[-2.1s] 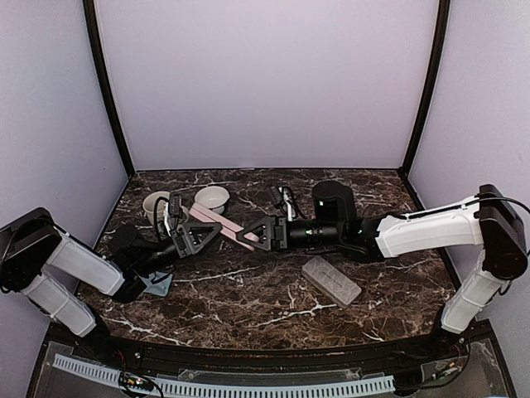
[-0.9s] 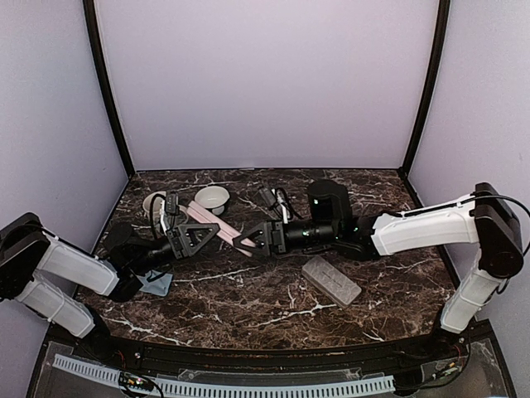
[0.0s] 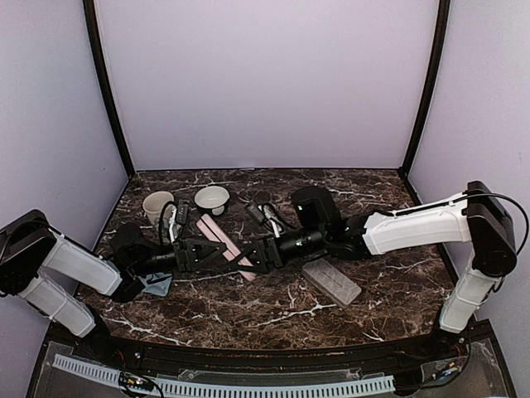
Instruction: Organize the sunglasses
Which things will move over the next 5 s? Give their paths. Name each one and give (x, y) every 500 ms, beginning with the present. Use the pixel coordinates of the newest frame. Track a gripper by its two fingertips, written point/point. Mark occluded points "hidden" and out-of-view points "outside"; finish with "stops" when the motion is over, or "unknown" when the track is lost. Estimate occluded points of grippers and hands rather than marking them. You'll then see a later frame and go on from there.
pink glasses case: (226, 247) (228, 252) (231, 256) (235, 260) (239, 263) (242, 264) (255, 257) (271, 259) (265, 281) (263, 287) (266, 287)
robot's left gripper: (226, 244)/(225, 247) (226, 248)/(224, 255) (227, 257)/(222, 269) (228, 264)/(220, 277) (232, 267)/(228, 277) (233, 270)/(228, 278) (231, 268)/(228, 279) (209, 250)/(222, 255) (163, 261)/(185, 260) (147, 285)/(171, 283) (152, 291)/(169, 291)
robot's right gripper: (232, 266)/(243, 261) (237, 268)/(244, 264) (250, 261)/(254, 259) (260, 254)/(269, 253) (254, 259)/(261, 255) (258, 261)/(261, 259) (273, 253)/(275, 250) (289, 250)/(291, 247) (276, 271)/(278, 268) (274, 277)/(276, 273) (281, 275)/(283, 270)

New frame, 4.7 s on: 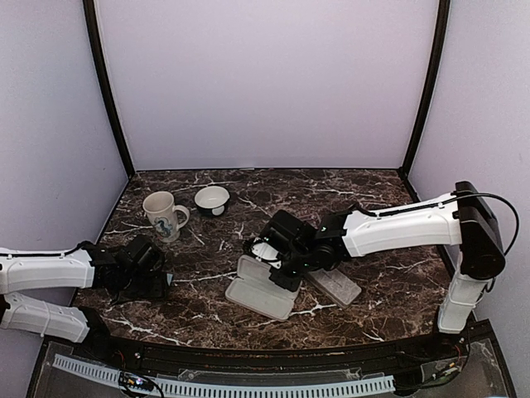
light blue cleaning cloth: (152, 283) (169, 290) (187, 298) (200, 303) (206, 296) (207, 295) (207, 295) (209, 291) (207, 289) (203, 290) (203, 290)
robot's left gripper: (148, 289)/(168, 288) (157, 291)/(168, 291) (183, 297)/(186, 297) (219, 297)/(234, 301) (184, 305)/(199, 309) (180, 313)/(189, 316) (188, 313)/(189, 313) (196, 292)/(197, 292) (192, 285)/(192, 285) stops
robot's right gripper: (276, 275)/(278, 271) (283, 277)/(286, 269) (281, 279)/(287, 265) (277, 264)/(286, 249) (263, 271)/(272, 259) (259, 275)/(267, 264) (256, 279)/(264, 268) (240, 280)/(248, 270) (228, 294)/(236, 284) (217, 307)/(225, 295) (213, 305)/(220, 294)

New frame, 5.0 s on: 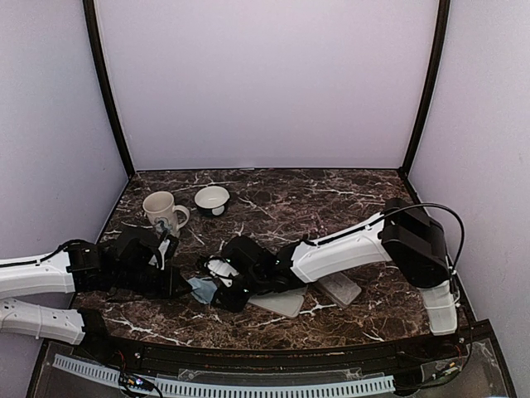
light blue cleaning cloth: (203, 290) (203, 290) (205, 293) (207, 295) (213, 293) (216, 290) (218, 290) (219, 290) (219, 292) (221, 289) (223, 285)
robot's left gripper: (190, 289)/(190, 289) (191, 289)/(191, 289) (190, 291)/(191, 291) (190, 295)/(193, 295) (190, 297)/(202, 299) (198, 305)/(207, 310) (207, 302)/(216, 309) (211, 305)/(216, 309) (213, 308)/(214, 308) (213, 293)/(214, 293) (204, 282)/(204, 283)
robot's right gripper: (213, 305)/(220, 294) (213, 304)/(217, 298) (215, 301)/(216, 301) (224, 293)/(225, 293) (230, 280)/(230, 280) (232, 275)/(233, 274) (234, 276)/(234, 276) (234, 276)/(234, 276) (234, 276)/(234, 276) (235, 277)/(236, 276) (238, 267)/(239, 267)

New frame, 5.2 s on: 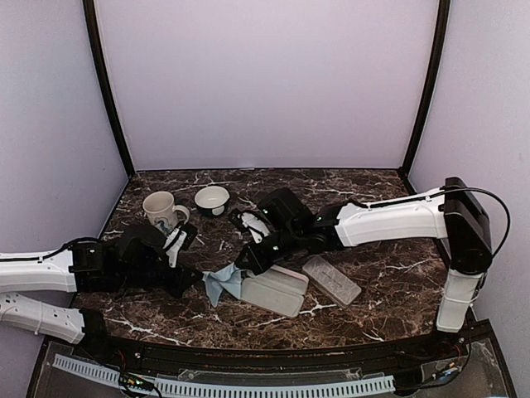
light blue cleaning cloth: (224, 283) (215, 284) (209, 289) (210, 293) (211, 289) (208, 282) (209, 281) (211, 280) (213, 282) stops
robot's left gripper: (202, 276)/(202, 276) (193, 273)/(193, 273) (182, 280)/(182, 280) (185, 288)/(185, 288) (186, 281)/(186, 281) (181, 274)/(181, 274) (183, 270)/(183, 270) (186, 275)/(186, 275) (187, 285)/(187, 285) (188, 287)/(189, 287) (188, 289)/(188, 289)
robot's right gripper: (237, 265)/(237, 264) (234, 267)/(234, 267) (224, 278)/(224, 278) (225, 277)/(225, 277) (227, 274)/(227, 274) (224, 261)/(224, 261) (222, 256)/(222, 256) (227, 261)/(227, 261) (228, 262)/(228, 262) (227, 264)/(227, 264) (229, 272)/(230, 272)

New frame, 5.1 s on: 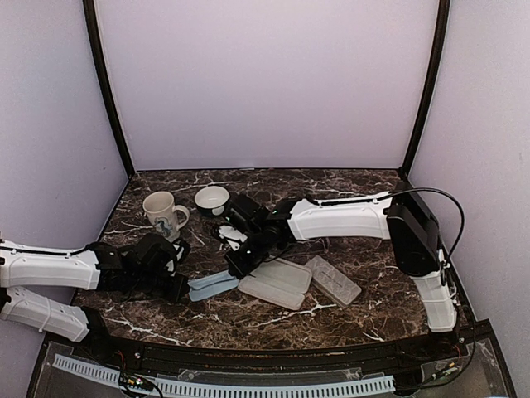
pink glasses case: (276, 283) (277, 280) (277, 280) (277, 280) (277, 280) (277, 279) (277, 279) (278, 279) (286, 276) (289, 272) (291, 268)
grey glasses case: (332, 281) (332, 281) (332, 281) (332, 281) (332, 281) (332, 281) (332, 281) (333, 281) (337, 280) (340, 279) (342, 277)
robot's left gripper: (188, 289)/(188, 289) (188, 290)/(189, 290) (192, 294)/(192, 294) (190, 296)/(196, 298) (182, 287)/(195, 291) (181, 286)/(194, 289) (179, 279)/(193, 283) (179, 282)/(194, 286) (181, 283)/(195, 287) (183, 286)/(198, 290) (183, 284)/(199, 290)
robot's right gripper: (231, 274)/(232, 273) (231, 279)/(232, 278) (232, 279)/(232, 279) (234, 281)/(236, 279) (233, 278)/(240, 273) (227, 271)/(234, 266) (226, 280)/(232, 275) (238, 302)/(244, 296) (267, 305)/(273, 298) (291, 297)/(298, 290) (243, 296)/(250, 289)

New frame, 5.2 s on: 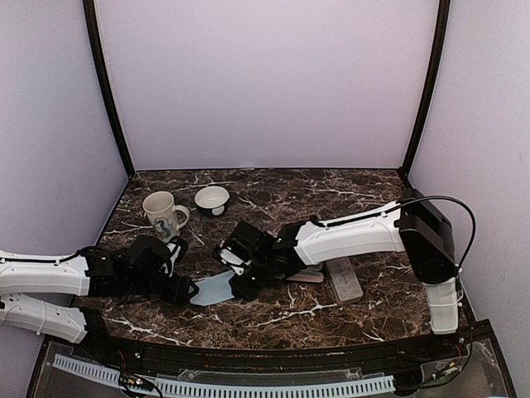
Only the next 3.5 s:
robot's left gripper: (181, 284)/(198, 290) (180, 285)/(197, 291) (179, 287)/(196, 293) (184, 295)/(199, 301) (192, 299)/(205, 307) (197, 290)/(213, 304) (204, 285)/(222, 302) (200, 284)/(217, 297)
robot's right gripper: (234, 295)/(241, 288) (234, 298)/(240, 291) (236, 297)/(239, 294) (236, 296)/(237, 296) (235, 288)/(235, 288) (233, 286)/(233, 286) stops

